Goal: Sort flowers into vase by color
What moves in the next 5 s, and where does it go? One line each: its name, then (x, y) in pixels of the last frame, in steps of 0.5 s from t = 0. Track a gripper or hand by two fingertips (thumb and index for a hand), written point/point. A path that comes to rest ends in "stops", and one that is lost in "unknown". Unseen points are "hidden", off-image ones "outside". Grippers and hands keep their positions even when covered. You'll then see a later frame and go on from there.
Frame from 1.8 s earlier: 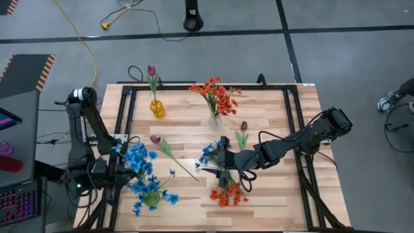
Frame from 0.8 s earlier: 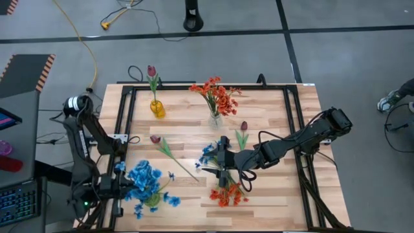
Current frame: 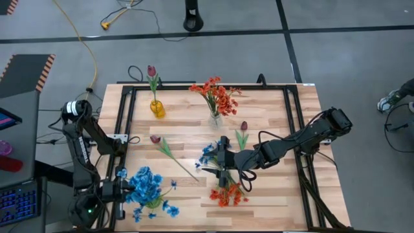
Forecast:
robot's left gripper: (144, 189)/(144, 189) (145, 188)/(145, 188) (146, 190)/(146, 191) (144, 186)/(143, 193) (138, 181)/(136, 189) (134, 171)/(131, 178) (132, 151)/(131, 159) (136, 142)/(136, 149) (157, 135)/(157, 142) (170, 130)/(170, 137) (173, 125)/(173, 131)
robot's right gripper: (202, 168)/(204, 155) (202, 168)/(204, 155) (202, 168)/(204, 155) (202, 168)/(204, 155) (202, 168)/(204, 154) (202, 168)/(204, 155) (202, 168)/(203, 155) (202, 166)/(204, 153) (203, 166)/(206, 153) (218, 161)/(224, 151) (222, 162)/(229, 153)

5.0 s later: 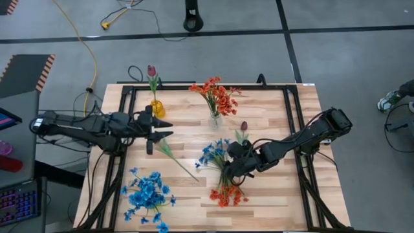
dark red tulip: (243, 146) (243, 146) (243, 146) (243, 146) (242, 145) (242, 145) (238, 144) (224, 140) (213, 133) (202, 130) (190, 131)
robot's left gripper: (173, 125)/(173, 131) (175, 125)/(175, 130) (175, 125)/(175, 131) (175, 125)/(175, 131) (175, 125)/(175, 131) (175, 125)/(175, 131) (176, 123)/(176, 129) (179, 122)/(179, 133) (189, 123)/(188, 134) (198, 128)/(197, 139) (199, 132)/(198, 141)
robot's right gripper: (222, 162)/(229, 153) (235, 148)/(243, 143) (240, 143)/(249, 139) (240, 146)/(249, 142) (242, 146)/(248, 144) (241, 145)/(242, 145) (240, 142)/(240, 142) (222, 144)/(222, 144) (213, 134)/(213, 133) (199, 131)/(199, 130) (189, 132)/(189, 131)

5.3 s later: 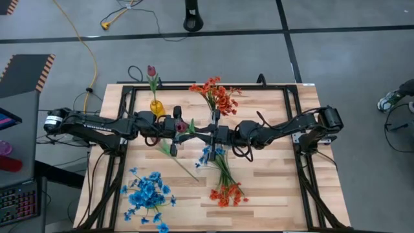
dark red tulip: (190, 131) (190, 131) (182, 121) (155, 102) (146, 92) (147, 90) (148, 90) (148, 89) (147, 90) (148, 98) (147, 102)
robot's left gripper: (199, 129)/(199, 134) (199, 132)/(199, 132) (192, 127)/(192, 127) (161, 100)/(161, 100) (151, 92)/(151, 92) (152, 91)/(152, 91) (151, 91)/(151, 91) (151, 93)/(151, 93) (151, 96)/(151, 96) (147, 94)/(152, 97) (139, 95)/(148, 101)
robot's right gripper: (190, 131)/(190, 130) (190, 132)/(190, 129) (192, 127)/(196, 115) (201, 126)/(204, 114) (203, 126)/(207, 114) stops

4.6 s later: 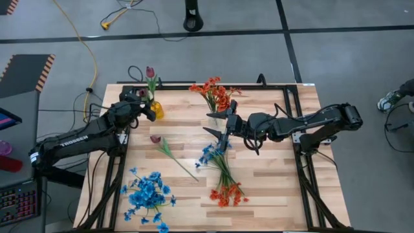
dark red tulip with loose petal: (171, 155) (171, 155) (171, 155) (171, 155) (171, 155) (171, 155) (171, 154) (170, 154) (170, 155) (175, 147) (185, 142)
robot's left gripper: (147, 94)/(153, 98) (138, 95)/(146, 102) (130, 97)/(138, 104) (129, 109)/(135, 117) (129, 110)/(135, 117) (129, 110)/(135, 118) (129, 110)/(135, 118) (129, 110)/(135, 118) (130, 111)/(135, 118) (130, 110)/(136, 118) (133, 112)/(138, 121)
robot's right gripper: (203, 127)/(207, 114) (204, 129)/(207, 117) (202, 140)/(205, 128) (187, 161)/(190, 150) (172, 163)/(176, 153) (170, 158)/(174, 150) (172, 159)/(176, 151) (174, 160)/(176, 156) (175, 158)/(175, 158) (179, 150)/(179, 150) (193, 147)/(193, 146)

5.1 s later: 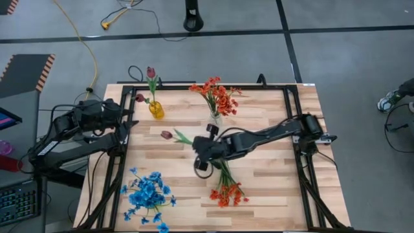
dark red tulip with loose petal: (187, 142) (184, 133) (182, 120) (183, 115) (184, 113) (184, 113) (184, 113) (183, 113) (182, 113) (182, 114) (166, 110)
robot's left gripper: (134, 113)/(138, 121) (139, 115)/(141, 125) (141, 110)/(142, 120) (156, 109)/(155, 120) (176, 110)/(175, 122) (189, 113)/(188, 126) (192, 111)/(192, 123) (193, 115)/(193, 119) (192, 116)/(192, 118) (191, 116)/(191, 116) (177, 112)/(177, 112)
robot's right gripper: (195, 144)/(195, 144) (194, 137)/(194, 137) (188, 128)/(188, 127) (188, 122)/(189, 121) (189, 120)/(190, 119) (189, 120)/(190, 119) (189, 120)/(190, 119) (189, 121)/(189, 120) (189, 121)/(189, 120) (188, 122)/(189, 119) (187, 128)/(190, 117)

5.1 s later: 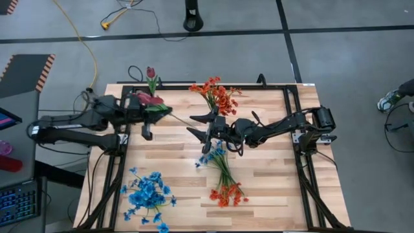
dark red tulip with loose petal: (162, 109) (126, 91) (119, 84) (128, 86) (140, 87) (147, 85) (150, 83) (151, 83) (151, 83) (151, 84) (149, 86)
human hand: outside outside outside outside (401, 102)/(396, 101) (389, 54)/(379, 58) outside outside (390, 57)/(393, 62) (395, 66)/(399, 71) (389, 63)/(393, 67)
robot's left gripper: (172, 109)/(172, 109) (138, 90)/(138, 90) (131, 82)/(131, 82) (136, 84)/(136, 84) (147, 85)/(147, 85) (150, 83)/(150, 83) (153, 83)/(153, 83) (154, 81)/(154, 81) (156, 84)/(156, 84) (154, 87)/(154, 87) (152, 85)/(154, 87)
robot's right gripper: (187, 128)/(190, 117) (186, 130)/(189, 120) (187, 136)/(190, 126) (188, 143)/(190, 132) stops

